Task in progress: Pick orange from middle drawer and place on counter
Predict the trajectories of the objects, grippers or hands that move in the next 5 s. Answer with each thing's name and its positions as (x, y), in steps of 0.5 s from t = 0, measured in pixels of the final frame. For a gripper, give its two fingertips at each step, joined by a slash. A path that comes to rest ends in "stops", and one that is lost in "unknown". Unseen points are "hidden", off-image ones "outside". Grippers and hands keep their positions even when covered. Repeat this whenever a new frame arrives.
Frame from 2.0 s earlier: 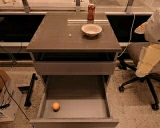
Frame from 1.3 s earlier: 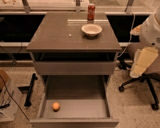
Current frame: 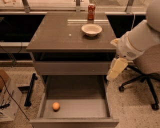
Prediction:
robot gripper: (109, 79)/(111, 43) (99, 84)/(103, 51) (94, 88)/(98, 57) (89, 90)/(94, 61) (84, 93)/(88, 65) (79, 96)/(85, 71) (76, 97)/(81, 74) (72, 99)/(78, 76) (66, 102)/(71, 80) (61, 106)/(66, 85) (57, 110)/(62, 89)

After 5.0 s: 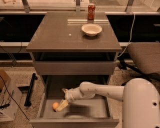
orange: (56, 106) (56, 106) (56, 106) (56, 105) (58, 103) (65, 93) (76, 82) (83, 67) (84, 50) (82, 39) (81, 36)
robot gripper: (57, 110)/(62, 89) (54, 112)/(60, 92) (52, 112)/(58, 96) (53, 109)/(56, 100) (54, 105)/(56, 98) (61, 95)/(63, 88) (73, 85)/(74, 77) (81, 72)/(80, 62) (82, 55)/(80, 45) (80, 44)/(77, 34) (79, 41)/(76, 32)

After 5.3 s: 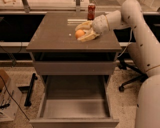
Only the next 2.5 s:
orange: (80, 34) (76, 36) (73, 36) (70, 35) (68, 34) (68, 36)
robot gripper: (78, 40)/(76, 30) (74, 41)/(72, 32) (70, 40)/(70, 32) (67, 39)/(68, 31) (65, 37)/(66, 29) (65, 40)/(66, 28)

